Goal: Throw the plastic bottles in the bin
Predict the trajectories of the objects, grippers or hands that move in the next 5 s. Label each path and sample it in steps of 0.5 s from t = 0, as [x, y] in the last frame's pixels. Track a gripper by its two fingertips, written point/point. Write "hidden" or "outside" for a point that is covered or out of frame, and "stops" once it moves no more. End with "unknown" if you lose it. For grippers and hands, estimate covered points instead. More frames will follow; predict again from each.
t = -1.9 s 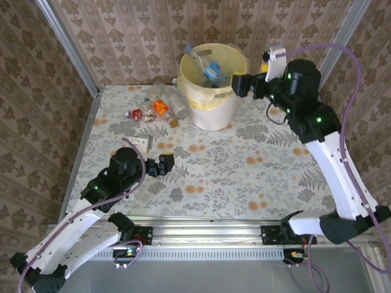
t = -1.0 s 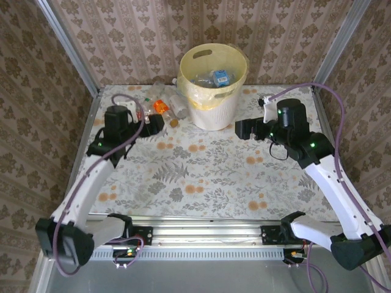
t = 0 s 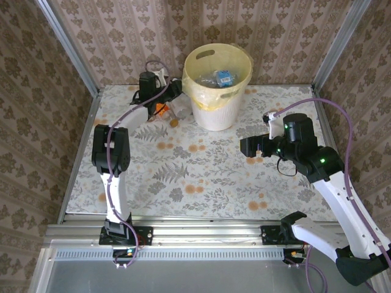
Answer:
white bin with yellow liner: [218, 85] [230, 86] stops
bottle with light blue label: [217, 79] [229, 80] stops
clear bottle with white label: [177, 104] [176, 104] [176, 104] [176, 104] [176, 104] [176, 104] [175, 104] [174, 104] [172, 103] [169, 99] [165, 91]
bottle with orange label: [164, 112] [164, 112] [164, 112] [164, 112] [164, 112] [164, 112] [163, 115] [162, 120] [160, 124] stops
robot's left gripper: [185, 87]/[187, 85] [197, 90]/[199, 88] [170, 101]/[182, 97] [165, 100]/[180, 97] [168, 102]/[183, 101] [168, 102]/[183, 102] [170, 106]/[183, 106] [170, 109]/[185, 110] [170, 115]/[182, 115] [167, 114]/[179, 114] [162, 110]/[175, 110]
robot's right gripper: [242, 141]/[264, 136] [242, 142]/[263, 137] [239, 142]/[261, 138] [239, 145]/[260, 139] [238, 146]/[259, 140] [238, 149]/[258, 143] stops

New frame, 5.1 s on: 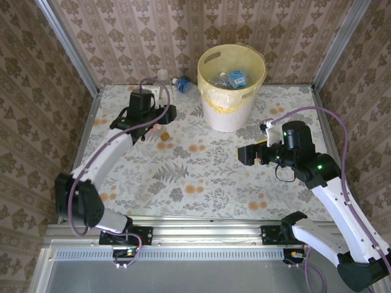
clear bottle with white label: [164, 90] [191, 101] [219, 122] [224, 125] [229, 124] [252, 87] [264, 47] [249, 59] [227, 72] [220, 69] [220, 70]
robot's left gripper: [161, 109]/[173, 110] [183, 118]/[193, 126] [208, 134]/[216, 146] [217, 138]/[223, 151] [214, 132]/[225, 153] [183, 130]/[200, 148] [159, 125]/[181, 139] [155, 123]/[178, 135] [152, 119]/[175, 126] [150, 111]/[172, 111] [152, 101]/[173, 99]
robot's right gripper: [238, 150]/[257, 144] [230, 135]/[245, 128] [222, 122]/[233, 116] [220, 122]/[230, 117] [223, 119]/[231, 116] [242, 86]/[255, 78] [264, 40]/[285, 31] [226, 35]/[251, 29] [242, 59]/[269, 52] [247, 86]/[273, 78] [248, 99]/[273, 90]

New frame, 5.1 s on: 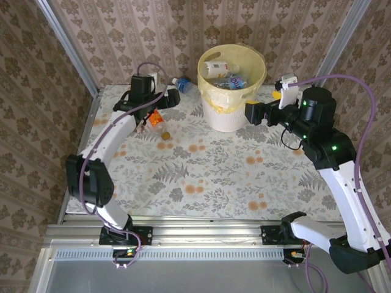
robot's left gripper: [155, 99]/[176, 96] [168, 97]/[184, 89] [173, 94]/[188, 85] [180, 95]/[195, 87] [180, 94]/[194, 86] [178, 98]/[187, 93] [166, 97]/[180, 90] [184, 78]/[195, 71] [191, 83]/[201, 75] [198, 80]/[205, 72] [202, 85]/[209, 77]
robot's right gripper: [248, 102]/[272, 94] [247, 109]/[271, 100] [244, 117]/[266, 108] [241, 121]/[263, 112] [241, 121]/[262, 113] [241, 122]/[263, 113] [241, 122]/[263, 113] [241, 122]/[262, 113] [240, 122]/[261, 113] stops

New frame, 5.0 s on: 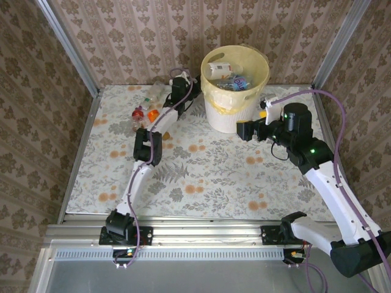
bottle with dark blue label: hidden [183, 82] [176, 82] [174, 82] [173, 82] [169, 82] [163, 82] stops
bottle with orange label: [157, 123] [157, 123] [157, 123] [157, 123] [157, 123] [156, 124] [156, 126] [152, 129] [150, 132] [155, 128] [162, 123]
clear bottle with green cap: [154, 92] [154, 92] [154, 92] [153, 92] [152, 92] [149, 94] [146, 94] [145, 94] [144, 94] [144, 94] hidden
robot's left gripper: [202, 85]/[209, 77] [199, 88]/[207, 79] [184, 89]/[191, 79] [180, 90]/[188, 81] [181, 85]/[187, 76] [177, 86]/[181, 79] [174, 91]/[177, 86] [173, 98]/[176, 93] [168, 95]/[173, 85] [167, 91]/[172, 80] [166, 90]/[170, 81]
robot's right gripper: [238, 122]/[259, 114] [237, 122]/[258, 114] [237, 122]/[258, 115] [237, 123]/[258, 116] [236, 124]/[257, 117] [236, 125]/[256, 118] [235, 124]/[255, 117] [235, 124]/[255, 117] [235, 125]/[255, 119] [235, 126]/[255, 119] [235, 129]/[254, 122]

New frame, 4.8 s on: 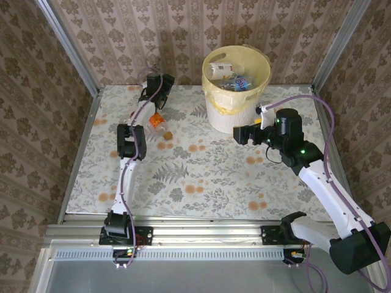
bottle with dark blue label: [161, 83] [160, 83] [157, 84] [156, 85] [152, 70] [148, 56] [206, 38] [241, 58] [246, 65] stops
bottle with orange label: [159, 125] [164, 122] [164, 123] [166, 125] [172, 125] [178, 126] [184, 122] [186, 118] [188, 119] [190, 120] [193, 120]
robot's left gripper: [167, 91]/[171, 79] [165, 89]/[167, 82] [164, 91]/[166, 86] [167, 97]/[169, 93] [162, 90]/[164, 87] [149, 67]/[153, 66] [197, 46]/[201, 47] [199, 59]/[214, 58] [146, 72]/[166, 75] [147, 106]/[166, 108] [176, 129]/[190, 130]
robot's right gripper: [235, 128]/[254, 121] [234, 129]/[254, 122] [234, 128]/[254, 121] [234, 127]/[254, 121] [234, 127]/[253, 121] [234, 128]/[254, 121] [238, 129]/[259, 122] [242, 130]/[263, 123] [233, 131]/[252, 128] [211, 137]/[230, 137] [214, 135]/[233, 135]

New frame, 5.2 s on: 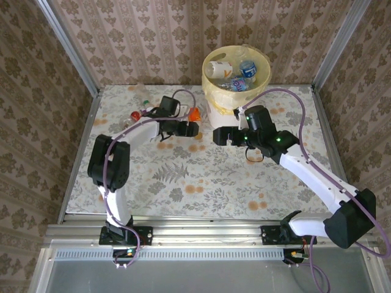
bottle with orange label: [194, 120] [198, 120] [197, 120] [197, 121] [191, 123] [188, 121] [193, 125] [205, 131] [209, 135] [212, 137] [224, 123]
robot's left gripper: [183, 130]/[196, 131] [185, 130]/[200, 129] [186, 121]/[201, 118] [187, 122]/[201, 120] [187, 131]/[196, 130] [184, 128]/[194, 128] [190, 127]/[199, 132] [203, 135]/[211, 143] [209, 140]/[216, 148] [207, 137]/[219, 152] [169, 123]/[187, 136]
robot's right gripper: [215, 135]/[235, 134] [218, 138]/[238, 136] [219, 139]/[239, 137] [221, 139]/[241, 138] [222, 139]/[241, 138] [221, 138]/[240, 137] [216, 135]/[233, 133] [207, 135]/[222, 131] [207, 133]/[220, 130] [208, 132]/[216, 130] [235, 106]/[247, 100]

